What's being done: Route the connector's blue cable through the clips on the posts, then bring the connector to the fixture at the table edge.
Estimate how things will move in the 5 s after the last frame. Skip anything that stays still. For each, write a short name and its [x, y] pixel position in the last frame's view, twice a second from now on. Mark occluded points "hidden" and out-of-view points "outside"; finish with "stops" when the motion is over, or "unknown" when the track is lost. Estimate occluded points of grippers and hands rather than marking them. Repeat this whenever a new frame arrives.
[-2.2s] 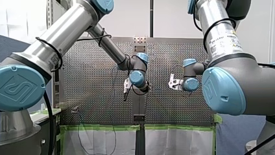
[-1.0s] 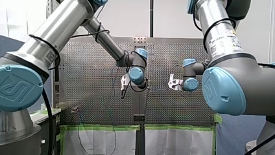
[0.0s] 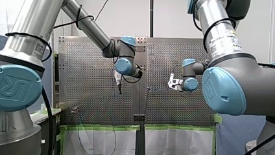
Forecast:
thin blue cable: [119, 107] [119, 106] [119, 106] [119, 106] [119, 106] [120, 104] [122, 100] [123, 98] [125, 98] stops
robot's left gripper: [139, 73] [134, 71] [128, 68] [125, 72] [119, 81] [114, 85] [114, 86] stops
robot's right gripper: [180, 87] [180, 87] [180, 87] [181, 88] [183, 86] [186, 74] [190, 61] [200, 53] [204, 62] stops

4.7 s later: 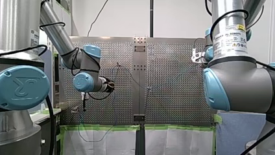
robot's right gripper: [205, 60] [205, 65] [205, 66] [205, 64] [205, 64] [207, 66] [206, 65] [206, 65] [205, 65] stops

